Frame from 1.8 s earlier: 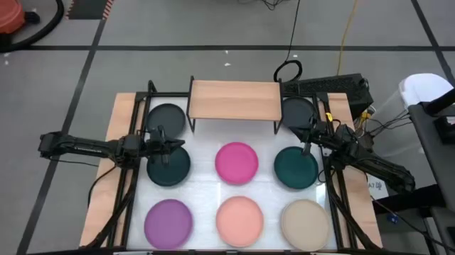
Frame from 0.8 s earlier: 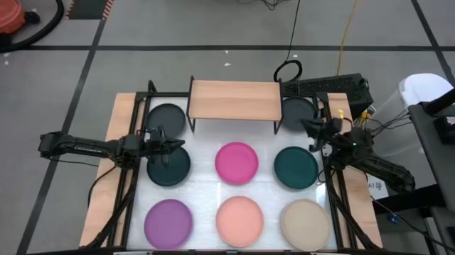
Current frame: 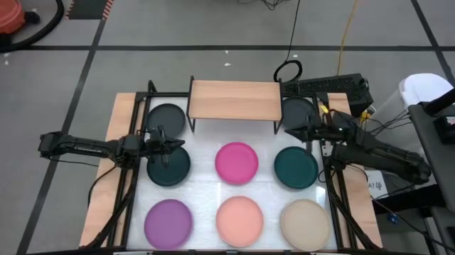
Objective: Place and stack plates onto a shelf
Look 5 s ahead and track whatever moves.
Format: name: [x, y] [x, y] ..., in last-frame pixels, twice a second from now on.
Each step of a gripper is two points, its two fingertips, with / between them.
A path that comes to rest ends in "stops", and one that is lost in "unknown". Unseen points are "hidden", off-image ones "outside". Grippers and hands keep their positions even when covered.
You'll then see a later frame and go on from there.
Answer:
dark gray plate: [298, 114] [298, 114] [298, 114] [298, 114] [299, 114] [307, 106] [296, 73] [259, 95] [257, 100] stops
robot's right gripper: [285, 131]/[285, 131] [284, 123]/[284, 123] [296, 117]/[296, 117] [289, 134]/[292, 129] [289, 132]/[294, 127] [297, 118]/[297, 118] [287, 95]/[287, 95] [260, 116]/[260, 116] [258, 121]/[258, 120] [256, 121]/[257, 118] [279, 147]/[279, 143]

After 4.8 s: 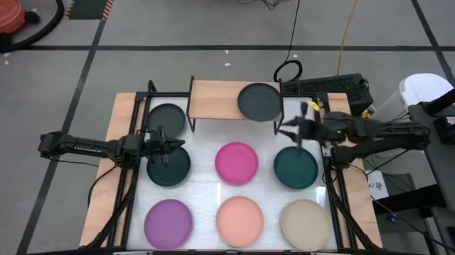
dark blue plate: [168, 165] [168, 165] [168, 165] [168, 165] [168, 165] [168, 165] [183, 162] [201, 159] [239, 98] [259, 91] [261, 100]
robot's left gripper: [186, 143]/[186, 143] [186, 143]/[186, 143] [181, 136]/[181, 136] [180, 130]/[180, 130] [185, 155]/[187, 160] [186, 170]/[189, 175] [184, 178]/[185, 180] [202, 176]/[202, 176] [235, 122]/[235, 123] [250, 113]/[250, 114] [252, 113]/[252, 115]
robot's right gripper: [276, 131]/[276, 127] [277, 157]/[276, 153] [278, 156]/[278, 152] [280, 154]/[280, 150] [279, 155]/[279, 151] [279, 155]/[279, 151] [279, 155]/[279, 151] [281, 153]/[281, 150] [289, 149]/[288, 145] stops

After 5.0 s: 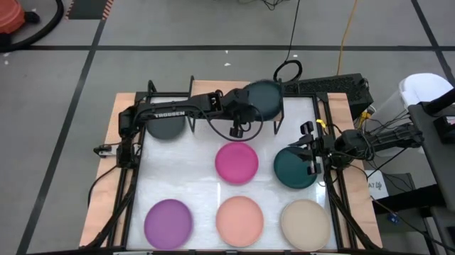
beige plate: [305, 225] [305, 225] [305, 225] [305, 225] [305, 225] [305, 225] [305, 225] [304, 225] [302, 225] [291, 201] [274, 145]
robot's left gripper: [252, 113]/[252, 115] [249, 109]/[249, 116] [241, 105]/[241, 112] [228, 121]/[230, 130] [221, 135]/[224, 143] [213, 132]/[216, 139] stops
robot's right gripper: [288, 150]/[287, 146] [287, 150]/[287, 146] [284, 150]/[284, 146] [281, 148]/[281, 144] [273, 154]/[273, 150] [283, 192]/[281, 188] [290, 204]/[288, 201] [288, 206]/[287, 203] [290, 203]/[290, 202] [281, 187]/[281, 187] [281, 115]/[281, 115]

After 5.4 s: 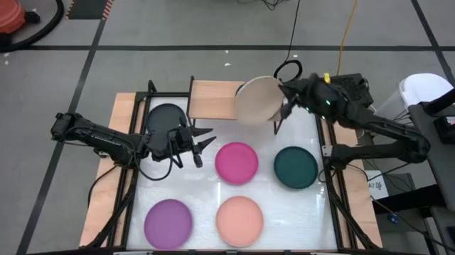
robot's left gripper: [214, 130]/[216, 137] [213, 131]/[216, 138] [213, 131]/[216, 138] [213, 131]/[216, 138] [213, 132]/[216, 139] [208, 138]/[211, 144] [215, 160]/[216, 167] [228, 175]/[226, 182] [228, 179]/[227, 185] [227, 178]/[226, 181] [230, 175]/[230, 175]
robot's right gripper: [280, 85]/[280, 85] [274, 81]/[274, 81] [276, 86]/[277, 86] [278, 85]/[282, 81] [296, 86]/[298, 82] [279, 111]/[280, 106] [274, 118]/[275, 113] [274, 119]/[274, 114] stops

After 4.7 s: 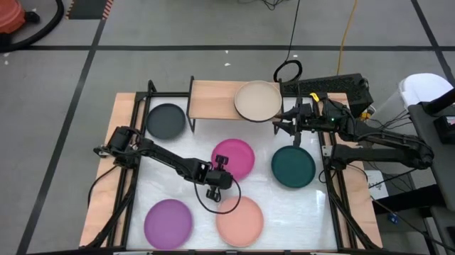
bright pink plate: [233, 159] [239, 148] [249, 123] [258, 94] [260, 100] stops
robot's left gripper: [227, 177]/[227, 178] [233, 171]/[233, 172] [243, 137]/[243, 137] [252, 116]/[252, 116] [254, 115]/[254, 118] [252, 107]/[252, 116] [248, 110]/[249, 123] [237, 129]/[239, 142] [228, 131]/[231, 142] stops
robot's right gripper: [273, 122]/[274, 117] [274, 123]/[275, 118] [277, 133]/[277, 127] [278, 138]/[278, 132] [278, 138]/[278, 132] [278, 139]/[278, 133] [277, 140]/[277, 135] [276, 143]/[276, 138] [273, 146]/[273, 141] [273, 153]/[273, 149] [277, 151]/[278, 146]

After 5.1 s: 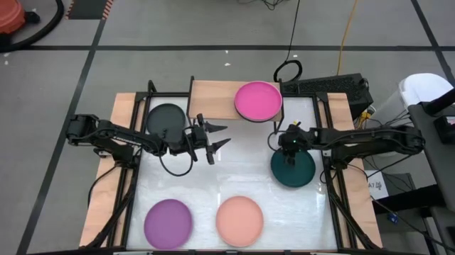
dark green plate: [293, 166] [285, 166] [277, 167] [273, 170] [272, 171] [272, 171] [271, 171] [270, 172] [269, 172] [267, 172] [265, 172]
robot's right gripper: [278, 149]/[279, 145] [279, 149]/[280, 145] [281, 148]/[281, 148] [276, 150]/[276, 150] [276, 150]/[276, 150] [276, 150]/[276, 150] [275, 150]/[275, 150] [273, 151]/[273, 151] [273, 151]/[273, 151] [270, 151]/[270, 151] [269, 151]/[269, 151]

